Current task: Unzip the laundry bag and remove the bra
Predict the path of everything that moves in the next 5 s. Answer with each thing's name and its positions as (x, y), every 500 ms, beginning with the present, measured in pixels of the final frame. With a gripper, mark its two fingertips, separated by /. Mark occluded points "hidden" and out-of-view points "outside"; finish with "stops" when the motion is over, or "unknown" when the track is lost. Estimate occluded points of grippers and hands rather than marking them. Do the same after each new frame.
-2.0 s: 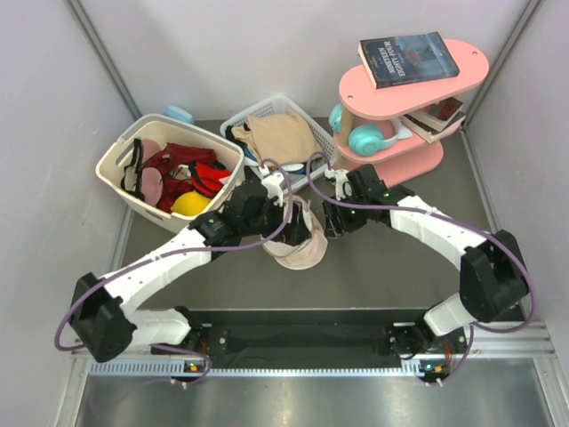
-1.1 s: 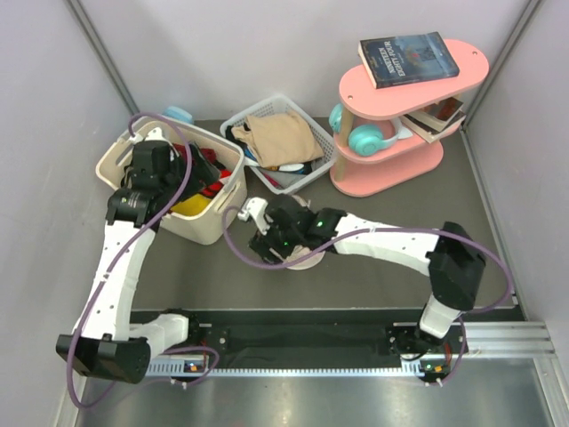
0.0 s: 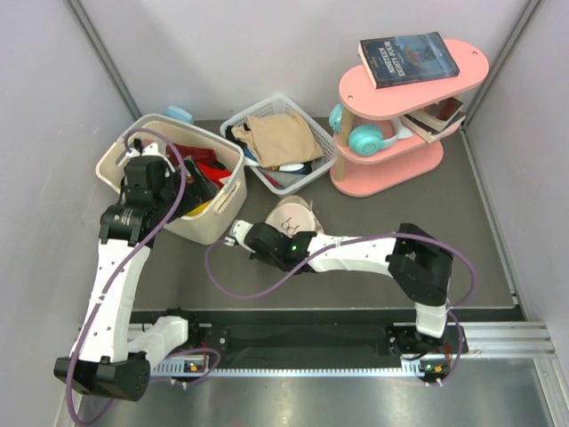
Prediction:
white mesh laundry bag: (296, 232) (297, 231) (306, 231) (316, 234) (323, 237) (323, 237) (325, 238) (329, 238) stops
pink bra: hidden (298, 230) (300, 230) (300, 230) (300, 231) (301, 232) (303, 233) (308, 233) stops
robot's left gripper: (188, 205)/(216, 188) (205, 204)/(232, 192) (264, 216)/(292, 208) (286, 219)/(312, 211) (293, 226)/(319, 219) (292, 227)/(318, 220) (288, 233)/(315, 225) (294, 231)/(320, 225) (302, 233)/(326, 230) (306, 232)/(330, 230) (306, 230)/(328, 229)
robot's right gripper: (273, 247)/(273, 247) (305, 192)/(305, 192) (345, 210)/(345, 210) (361, 210)/(389, 210) (325, 232)/(349, 230) (318, 239)/(339, 239) (331, 244)/(331, 244) (334, 239)/(334, 239) stops

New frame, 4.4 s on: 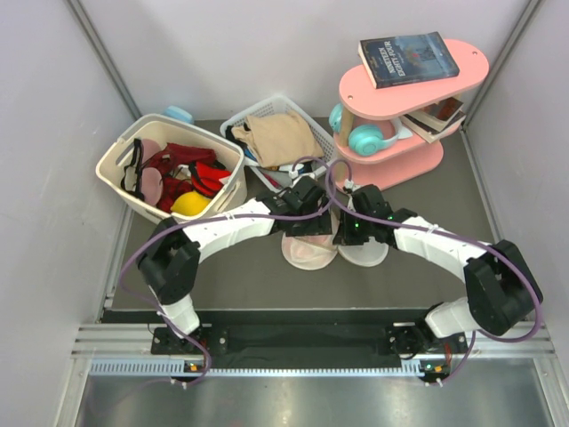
white mesh laundry bag: (332, 238) (332, 238) (332, 238) (332, 238) (332, 237) (332, 234) (333, 230) (336, 224) stops
pink bra: (309, 235) (309, 235) (309, 235) (311, 233) (314, 222) (318, 210) (322, 196) (316, 161) (237, 107) (206, 148) (205, 155)
robot's left gripper: (305, 233)/(330, 231) (306, 231)/(329, 229) (305, 231)/(326, 230) (317, 234)/(317, 234) (317, 220)/(317, 220) (315, 200)/(315, 200) (326, 191)/(326, 191) (314, 138)/(314, 138) (226, 93)/(226, 93) (192, 132)/(192, 132) (189, 142)/(189, 142)

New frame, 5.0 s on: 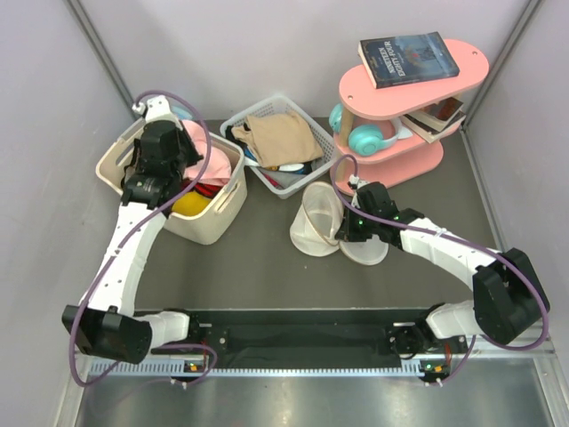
white mesh laundry bag: (335, 226) (336, 227) (336, 225) (337, 224) (340, 231) (340, 231) (340, 231) (354, 224) (354, 221) (337, 226) (330, 233)
pink bra: (204, 156) (213, 160) (218, 162) stops
robot's left gripper: (190, 144)/(190, 144) (205, 155)/(205, 155) (213, 160)/(213, 160) (202, 167)/(221, 160) (184, 160)/(213, 147) (181, 168)/(211, 154) (181, 182)/(211, 168) (181, 184)/(212, 173) stops
robot's right gripper: (338, 236)/(338, 236) (338, 237)/(338, 237) (339, 235)/(339, 235) (338, 225)/(341, 224) (358, 205)/(377, 207) (391, 243)/(406, 247) (394, 252)/(398, 253) (413, 223)/(413, 223) (391, 194)/(391, 194) (332, 209)/(332, 209) (307, 246)/(307, 246)

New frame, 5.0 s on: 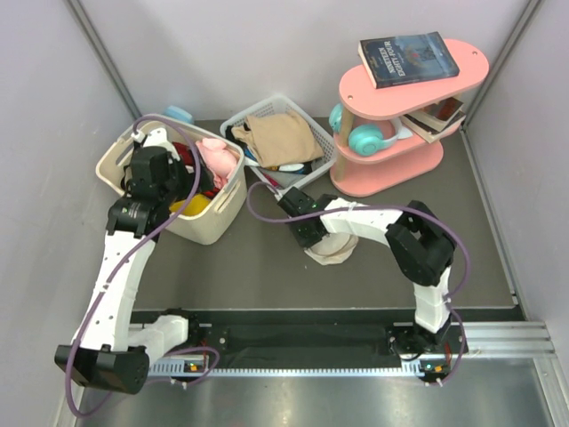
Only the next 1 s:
robot's right gripper: (307, 246)/(307, 246) (293, 245)/(312, 233) (348, 202)/(376, 196)

